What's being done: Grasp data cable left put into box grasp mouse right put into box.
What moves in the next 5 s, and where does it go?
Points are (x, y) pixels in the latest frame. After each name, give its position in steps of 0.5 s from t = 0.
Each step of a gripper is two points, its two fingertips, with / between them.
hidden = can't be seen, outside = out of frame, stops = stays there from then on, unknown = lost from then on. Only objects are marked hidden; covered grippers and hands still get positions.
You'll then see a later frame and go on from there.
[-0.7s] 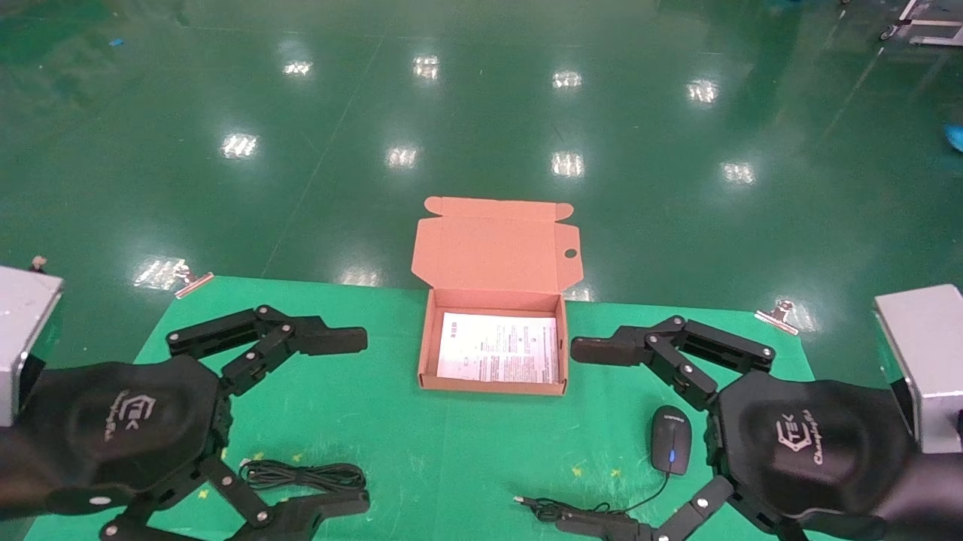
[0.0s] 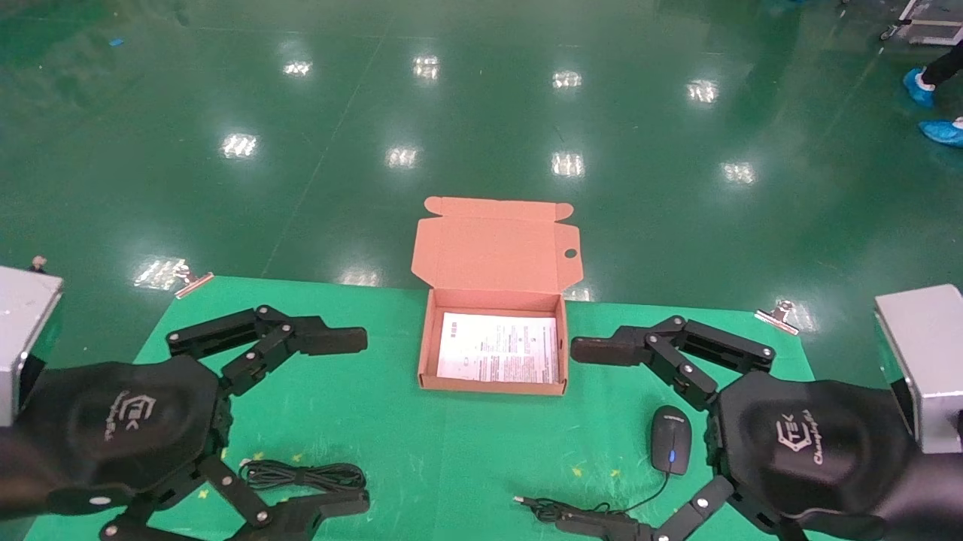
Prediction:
black coiled data cable: (302, 476) (302, 476) (302, 476) (302, 476) (302, 476) (302, 476) (302, 476) (303, 475) (305, 472) (307, 469) (321, 381)
black wired mouse: (670, 440) (670, 440) (670, 440) (670, 440) (670, 440) (670, 440) (670, 440) (670, 440) (670, 440) (670, 440) (608, 351)
robot's left gripper: (352, 484)/(353, 354) (356, 489)/(356, 361) (358, 525)/(366, 425) (295, 533)/(315, 457) (287, 519)/(298, 455) (294, 506)/(298, 447) (296, 508)/(297, 451) (298, 505)/(297, 452) (301, 498)/(301, 462) (302, 488)/(302, 474) (308, 435)/(308, 427)
robot's right gripper: (586, 495)/(590, 369) (586, 497)/(590, 372) outside/(584, 438) (639, 539)/(608, 461) (639, 525)/(611, 460) outside/(596, 477) outside/(588, 485) outside/(587, 487) (598, 538)/(587, 496) (592, 525)/(588, 509) (619, 441)/(618, 435)

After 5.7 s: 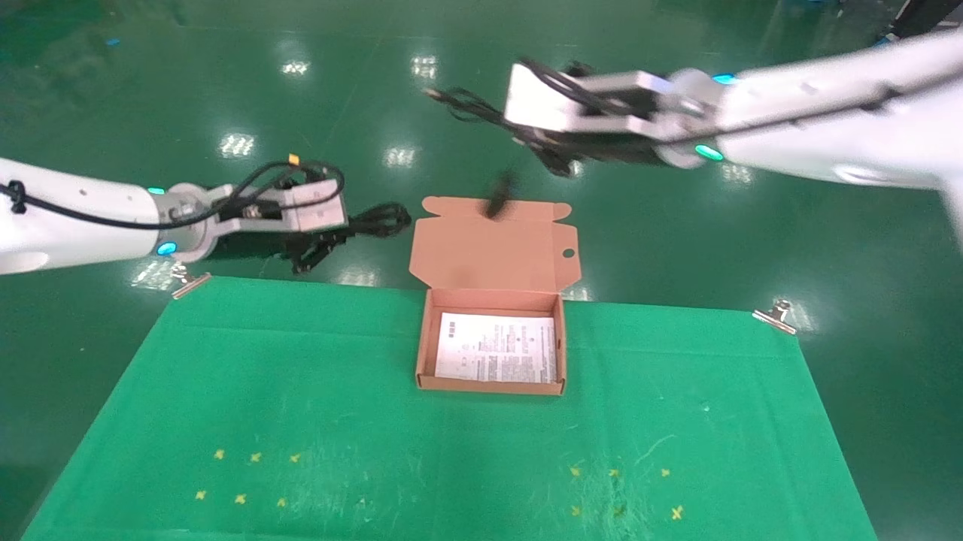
black coiled data cable: (345, 228) (313, 215) (275, 210) (244, 214) (259, 220) (294, 234) (330, 248) (439, 294) (487, 322) (490, 335) (489, 337)
black wired mouse: (500, 195) (518, 224) (507, 267) (469, 316) (451, 328) (463, 338) (474, 347) stops
robot's left gripper: (338, 245)/(337, 237) (320, 205)/(319, 197) (263, 226)/(261, 218) (237, 231)/(235, 224) (236, 232)/(234, 224) (242, 233)/(240, 226) (331, 260)/(329, 253) (437, 298)/(437, 291) (475, 322)/(476, 315) (477, 324)/(477, 314) (473, 250)/(471, 223)
robot's right gripper: (524, 150)/(525, 144) (488, 143)/(489, 137) (475, 195)/(476, 189) (434, 244)/(434, 238) (478, 292)/(479, 287) (493, 309)/(494, 304) (527, 298)/(531, 282) (628, 285)/(643, 245) (666, 314)/(689, 257) (670, 317)/(694, 257) (703, 213)/(733, 145)

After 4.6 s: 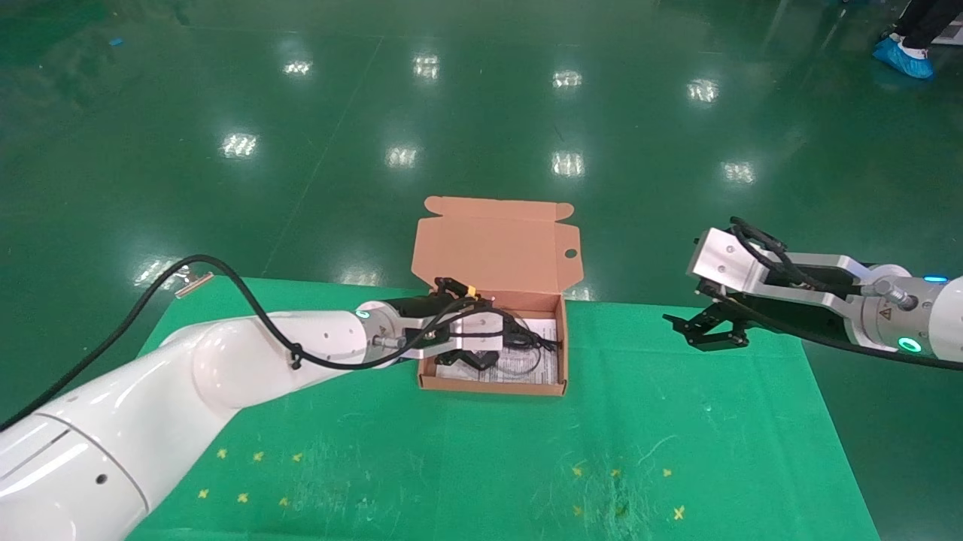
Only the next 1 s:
robot's left gripper: (476, 317)/(476, 305) (472, 240)/(468, 208) (466, 285)/(451, 236)
robot's right gripper: (671, 309)/(696, 249) (713, 192)/(743, 121) (678, 251)/(705, 185)

